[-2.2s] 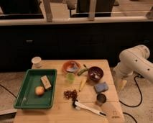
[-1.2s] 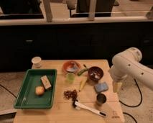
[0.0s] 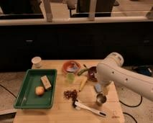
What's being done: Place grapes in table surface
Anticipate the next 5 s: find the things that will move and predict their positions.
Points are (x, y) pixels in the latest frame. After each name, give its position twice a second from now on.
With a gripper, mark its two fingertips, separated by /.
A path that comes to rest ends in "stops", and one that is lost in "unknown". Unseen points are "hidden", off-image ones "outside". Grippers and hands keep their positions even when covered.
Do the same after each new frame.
robot's right gripper: (104, 95)/(96, 77) (99, 96)/(90, 79) (96, 97)/(86, 80) (90, 97)/(80, 82) (86, 98)/(75, 83) (84, 99)/(73, 85) (82, 100)/(71, 87) (81, 101)/(71, 87) (80, 101)/(70, 87) (79, 101)/(70, 87) (79, 100)/(70, 86)

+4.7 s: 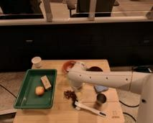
bunch of dark red grapes: (71, 95) (71, 95) (71, 95) (71, 95) (71, 95) (71, 95) (71, 95) (72, 95) (72, 94) (72, 92) (72, 90)
robot's right gripper: (79, 100)/(70, 87) (79, 100)/(70, 86) (78, 99)/(70, 86) (77, 100)/(70, 86) (74, 101)/(69, 86) (72, 102)/(69, 87) (72, 101)/(70, 92) (71, 96)/(71, 95) (71, 96)/(71, 95) (71, 95)/(71, 94) (71, 92)/(71, 91)

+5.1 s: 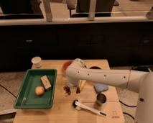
bunch of dark red grapes: (72, 89) (71, 90) (70, 90) (70, 90) (69, 90) (68, 90) (67, 90) (69, 90) (71, 91) (73, 91) (75, 92)
robot's right gripper: (71, 91)/(70, 90) (69, 89)/(69, 88) (67, 89)/(66, 88) (65, 89)/(64, 88) (63, 90)/(62, 89) (63, 91)/(62, 90) (67, 92)/(66, 91) (69, 93)/(69, 92) (72, 95)/(71, 94) (72, 97)/(72, 96) (73, 98)/(72, 98)

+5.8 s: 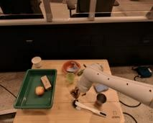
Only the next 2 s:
bunch of dark red grapes: (77, 93) (80, 91) (82, 92) (84, 93) (85, 93)
robot's right gripper: (77, 95)/(76, 94) (79, 93)/(78, 92) (81, 94)/(81, 93) (84, 95)/(83, 94) (86, 99)/(82, 91)

